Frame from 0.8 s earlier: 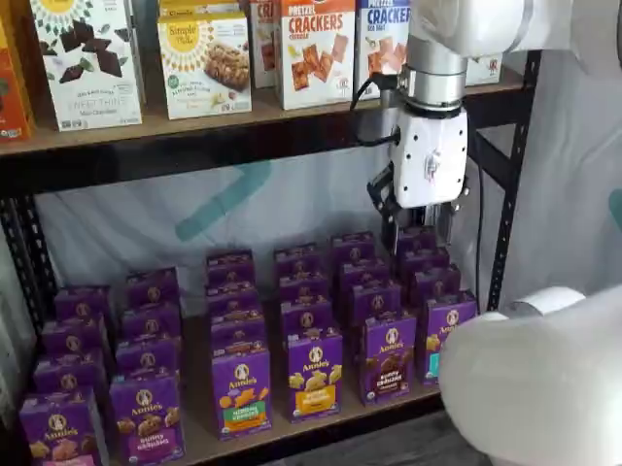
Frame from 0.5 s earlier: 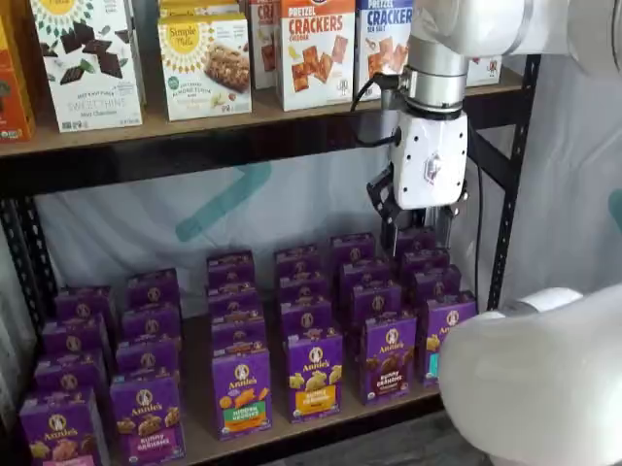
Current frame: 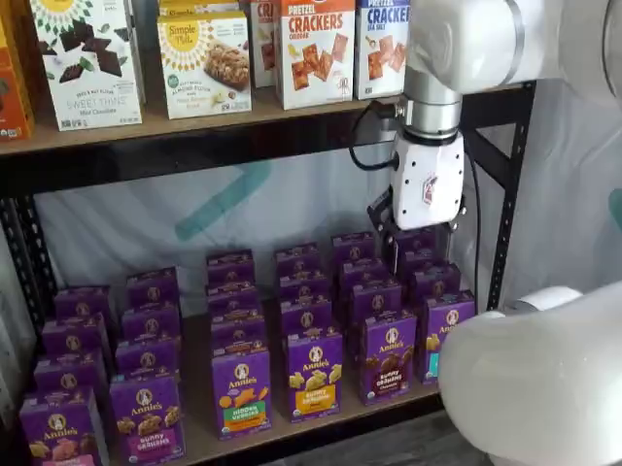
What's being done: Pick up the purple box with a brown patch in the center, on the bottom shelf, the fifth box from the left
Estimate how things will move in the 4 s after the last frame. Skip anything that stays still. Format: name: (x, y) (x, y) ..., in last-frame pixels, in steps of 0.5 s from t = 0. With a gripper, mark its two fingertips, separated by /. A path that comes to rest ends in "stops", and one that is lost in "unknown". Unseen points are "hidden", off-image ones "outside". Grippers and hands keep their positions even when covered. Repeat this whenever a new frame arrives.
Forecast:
white two-finger robot gripper: (395, 273)/(446, 262) (394, 299)/(443, 288) (393, 322)/(439, 310) (392, 343)/(436, 332) (396, 360)/(439, 349) (397, 368)/(438, 357) (392, 367)/(431, 356) (386, 356)/(424, 346) (383, 347)/(420, 337)

